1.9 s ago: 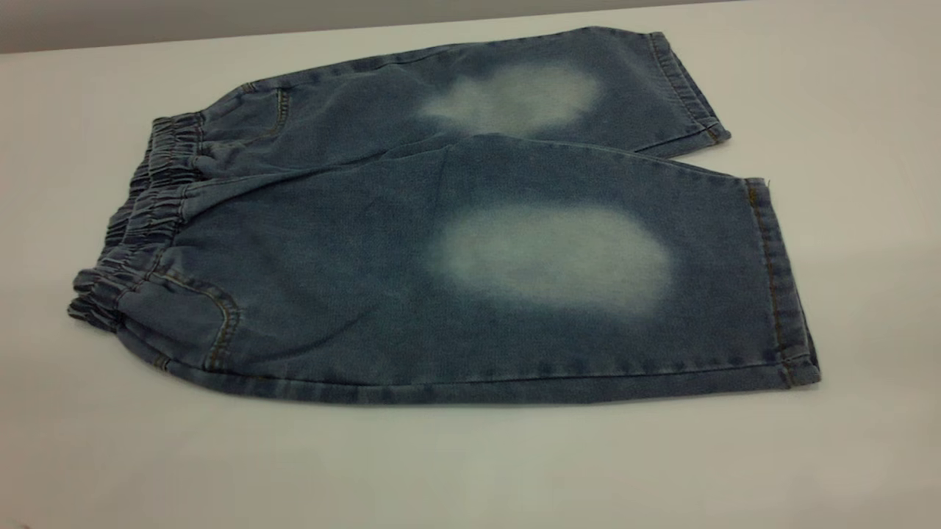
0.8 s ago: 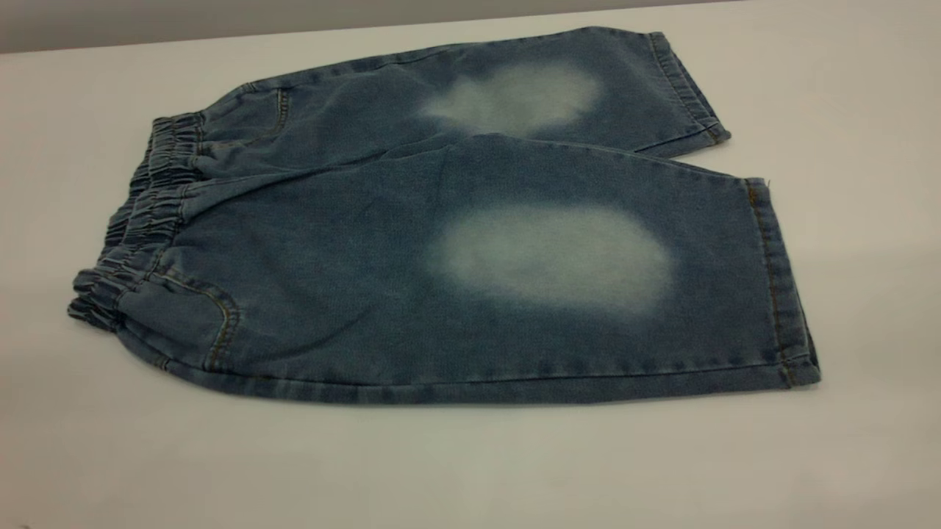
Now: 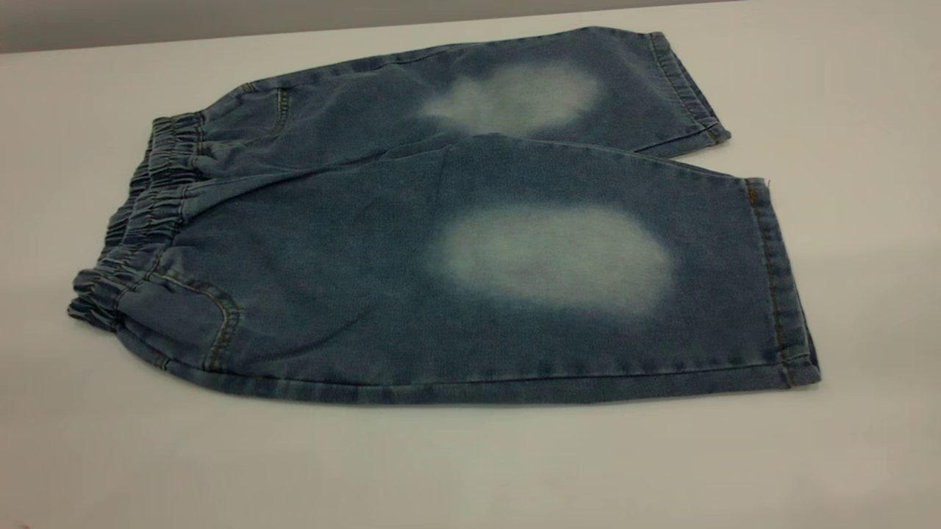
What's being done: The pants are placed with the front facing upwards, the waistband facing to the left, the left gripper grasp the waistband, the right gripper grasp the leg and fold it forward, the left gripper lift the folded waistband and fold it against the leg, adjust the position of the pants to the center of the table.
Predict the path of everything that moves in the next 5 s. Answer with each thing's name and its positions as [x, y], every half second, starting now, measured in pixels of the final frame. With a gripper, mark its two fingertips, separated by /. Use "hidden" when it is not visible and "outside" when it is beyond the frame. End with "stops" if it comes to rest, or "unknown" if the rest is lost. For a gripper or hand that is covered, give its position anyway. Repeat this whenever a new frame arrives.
robot's left gripper: outside outside outside outside outside [5, 306]/[54, 260] [51, 314]/[93, 258] [42, 357]/[89, 304] [80, 342]/[116, 290] [114, 347]/[135, 312] [104, 336]/[112, 325]
robot's right gripper: outside outside outside outside [910, 70]/outside [858, 180]/[908, 191] [834, 154]/[882, 166] [835, 155]/[882, 167] [835, 155]/[882, 167] [834, 156]/[881, 168] [814, 198]/[863, 218]

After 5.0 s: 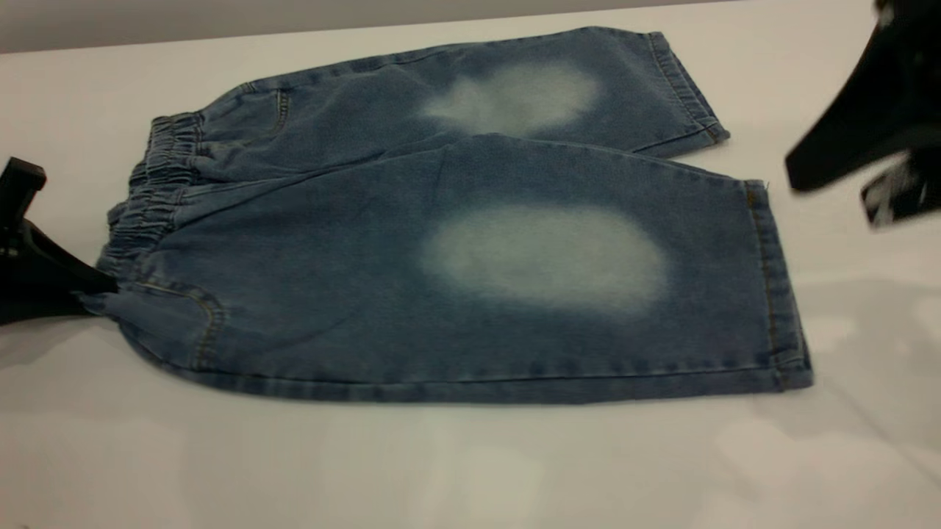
blue denim pants: [453, 229] [435, 233] [432, 234] [431, 232] [429, 229] [431, 239] [434, 252] [434, 239] [424, 189] [401, 159] [376, 146]
robot's left gripper: [104, 336]/[112, 325] [86, 277]/[93, 266] [96, 268]/[103, 256] [98, 266]/[105, 254] [102, 264]/[108, 252] [87, 311]/[95, 300] [30, 292]/[41, 281] [64, 231]/[76, 218] [66, 120]/[77, 105] [53, 73]/[63, 58] outside/[5, 60]
robot's right gripper: [814, 198]/[863, 218] [773, 386]/[823, 409] [726, 422]/[771, 447] [697, 374]/[738, 397] [720, 365]/[728, 370] [747, 354]/[749, 356] [844, 294]/[847, 295] outside [922, 28]/[925, 29] outside outside

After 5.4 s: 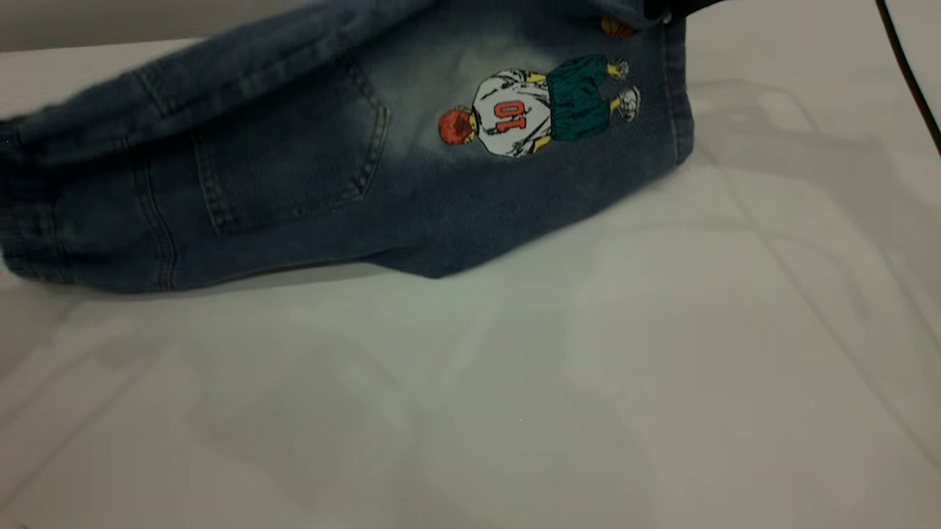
blue denim pants: [353, 135] [356, 149] [346, 146] [346, 144] [359, 147] [353, 156] [350, 162] stops
robot's left gripper: outside/[4, 128] outside/[2, 178] outside outside outside outside/[18, 160] outside outside outside [37, 305]/[54, 250] [86, 288]/[100, 236]
robot's right gripper: [654, 24]/[656, 25] [654, 20]/[656, 21] outside outside outside outside outside stops

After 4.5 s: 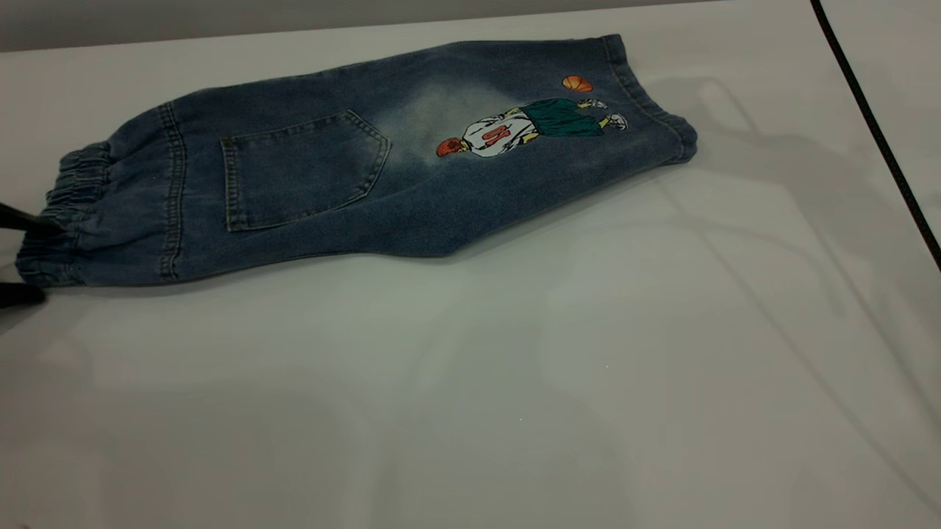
blue denim pants: [350, 162] [355, 166] [360, 170] [363, 177] [341, 196] [293, 217] [262, 228] [253, 234] [259, 237] [285, 240] [319, 245]
robot's left gripper: [39, 304]/[56, 249] [86, 287]/[99, 235] [78, 280]/[83, 264] [67, 325]/[76, 310] outside outside outside outside outside outside outside
robot's right gripper: outside outside [477, 22]/[517, 50] [335, 91]/[382, 108] [264, 200]/[311, 210] [144, 295]/[204, 297] [189, 272]/[244, 274] [270, 276]/[318, 274] [251, 291]/[301, 287] [335, 80]/[380, 91] outside

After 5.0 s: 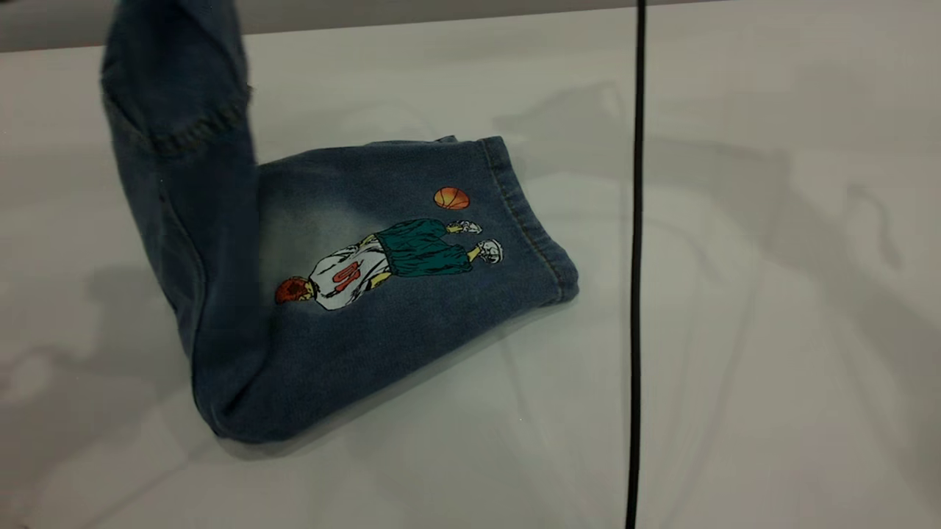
blue denim pants: [319, 245] [337, 257] [353, 259] [368, 267] [370, 269] [370, 269] [370, 269] [386, 270] [407, 270] [421, 270] [422, 266]
robot's left gripper: outside [345, 112]/[361, 99] [434, 141]/[448, 131] [420, 146]/[466, 111] outside outside stops
robot's right gripper: outside outside outside outside outside [388, 91]/[436, 80] [398, 212]/[441, 179] [411, 279]/[456, 250] [440, 277]/[494, 259] [413, 277]/[472, 280] [463, 245]/[520, 254]

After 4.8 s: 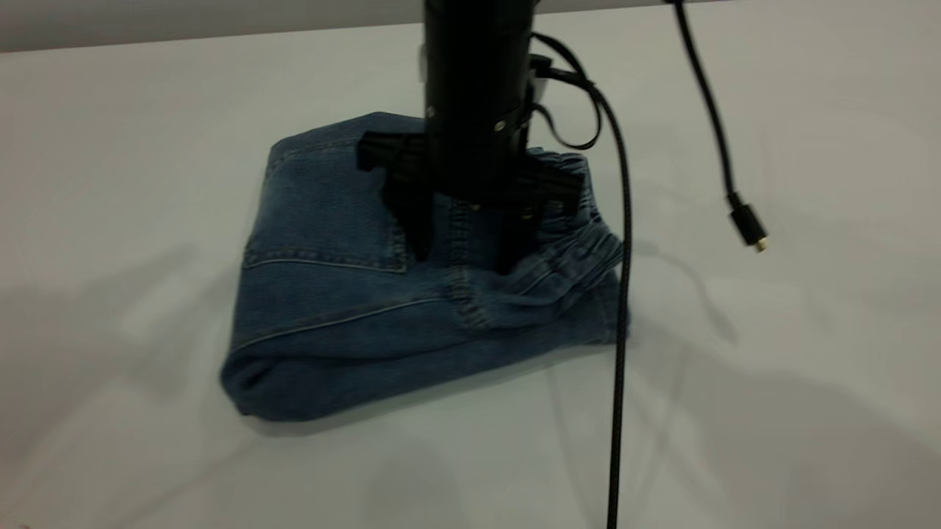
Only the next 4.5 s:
blue denim pants: [418, 267] [432, 263] [447, 259] [461, 254] stops
robot's right gripper: [431, 257]/[487, 268] [486, 81]/[548, 82] outside outside stops

